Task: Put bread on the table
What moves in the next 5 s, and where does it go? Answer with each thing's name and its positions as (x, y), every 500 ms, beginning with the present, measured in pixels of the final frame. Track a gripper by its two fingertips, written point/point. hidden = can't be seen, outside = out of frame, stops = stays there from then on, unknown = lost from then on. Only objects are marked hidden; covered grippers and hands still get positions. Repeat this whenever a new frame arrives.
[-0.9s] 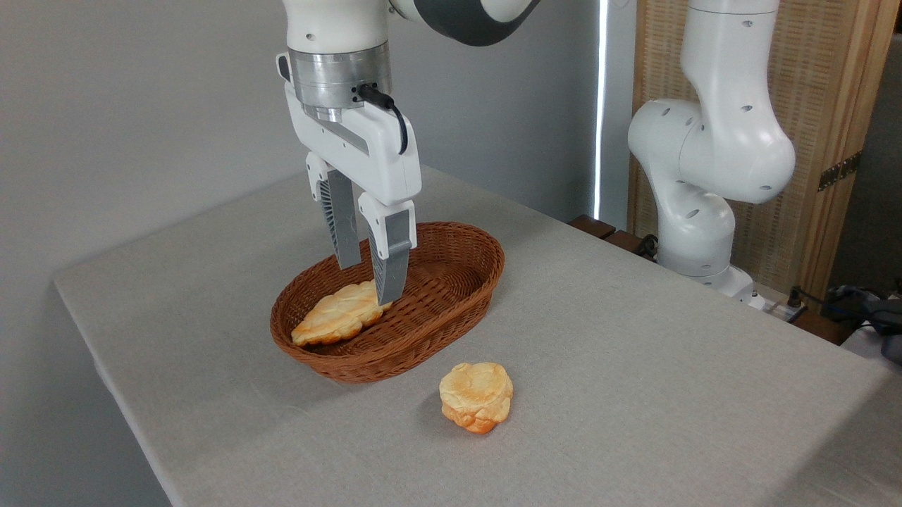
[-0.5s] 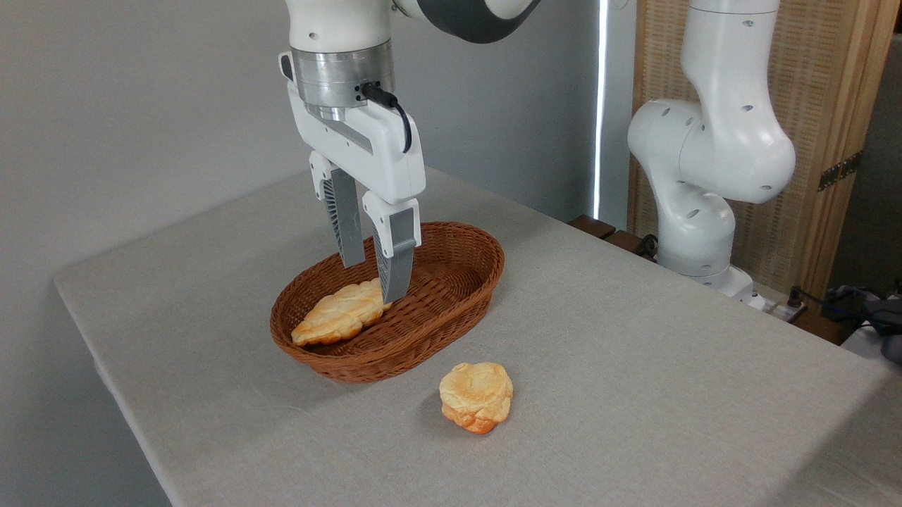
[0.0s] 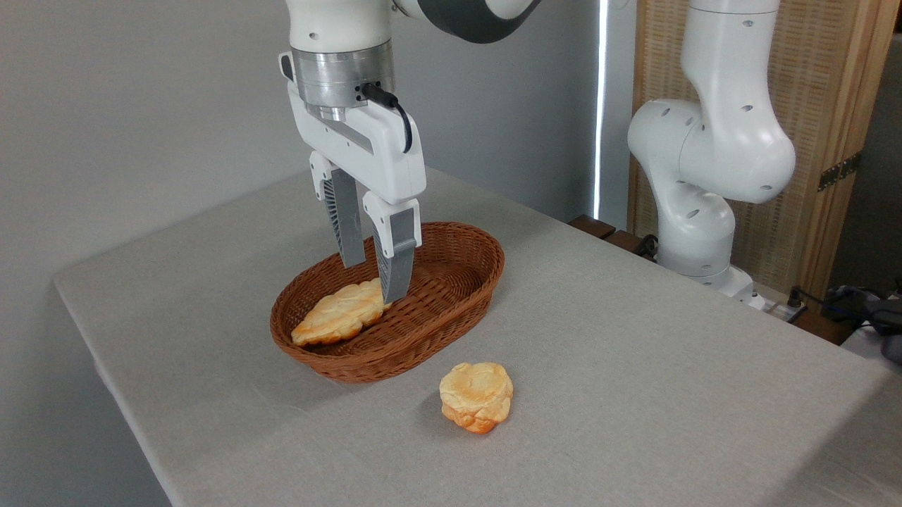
robot gripper: (354, 263)/(393, 300) (354, 263)/(393, 300) (354, 263)/(393, 300) (353, 263)/(392, 299) (350, 262)/(387, 297) (332, 257)/(366, 291) (305, 272)/(343, 303) (301, 290)/(339, 321) (311, 304)/(346, 335) (318, 311)/(347, 339) (321, 316)/(341, 332)

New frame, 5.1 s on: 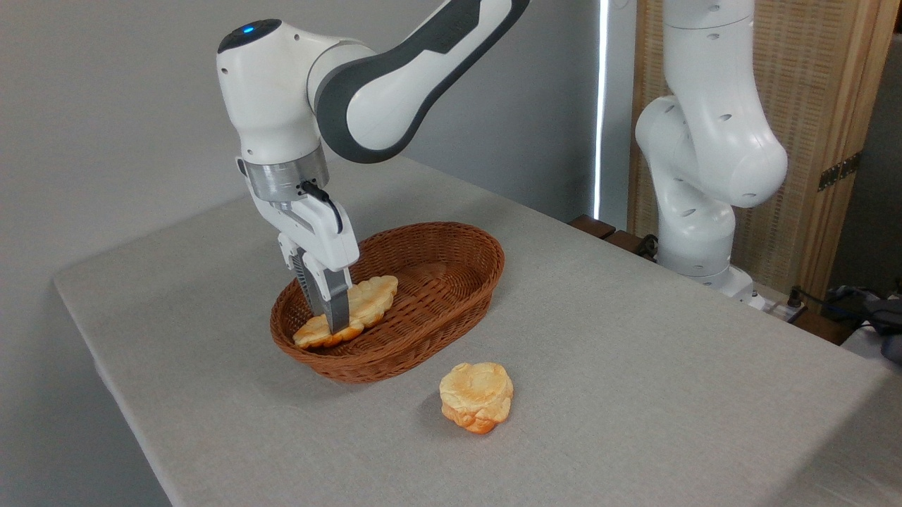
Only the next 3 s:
long golden bread: (347, 313) (347, 313) (377, 312) (407, 310) (418, 363) (414, 390) (414, 390)
robot gripper: (321, 317)/(340, 331) (324, 317)/(340, 327) (357, 308)/(372, 318) (390, 300)/(404, 308) (444, 313)/(458, 324) (456, 315)/(483, 348) (383, 273)/(418, 309)

